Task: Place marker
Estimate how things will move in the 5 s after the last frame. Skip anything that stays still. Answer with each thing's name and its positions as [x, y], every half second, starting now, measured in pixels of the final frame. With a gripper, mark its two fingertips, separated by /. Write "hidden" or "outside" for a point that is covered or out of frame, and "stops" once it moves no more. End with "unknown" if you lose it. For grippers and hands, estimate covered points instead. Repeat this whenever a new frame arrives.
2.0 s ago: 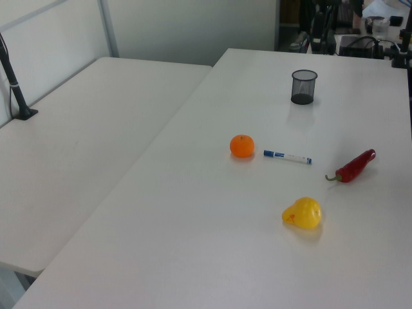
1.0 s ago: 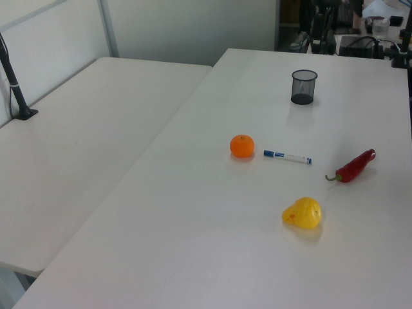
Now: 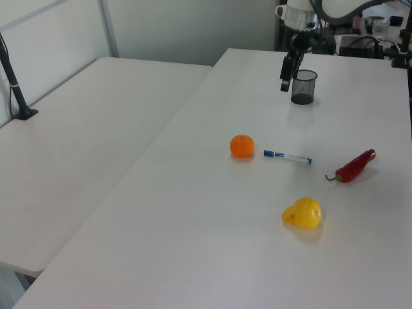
blue and white marker: [288, 157] [288, 157] [288, 157] [288, 157] [288, 157] [288, 155] [287, 148] [292, 109] [305, 71] [311, 45] [304, 36]
gripper: [292, 77]/[284, 90] [284, 105]/[275, 119] [279, 128]/[269, 144] [276, 141]/[269, 155] [278, 150]/[273, 159] [276, 153]/[275, 156] [275, 147]/[274, 150] [280, 108]/[278, 110] [293, 68]/[292, 70] [300, 39]/[299, 40] [295, 28]/[293, 29]

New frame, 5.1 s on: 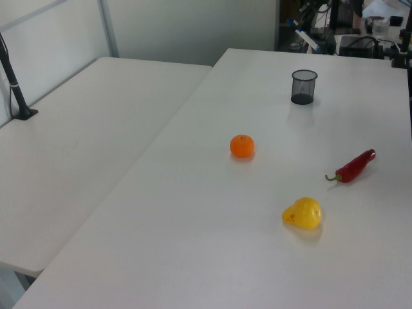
blue and white marker: [303, 35] [301, 43] [301, 54] [302, 65] [303, 71] [305, 80] stops
gripper: [294, 28]/[292, 29] [293, 37]/[291, 38] [294, 43]/[292, 45] [297, 57]/[294, 59] [299, 63]/[296, 65] [305, 58]/[292, 66] [312, 48]/[297, 57] [329, 29]/[315, 38] [342, 10]/[328, 13] [330, 15]/[317, 19] [320, 38]/[311, 47]

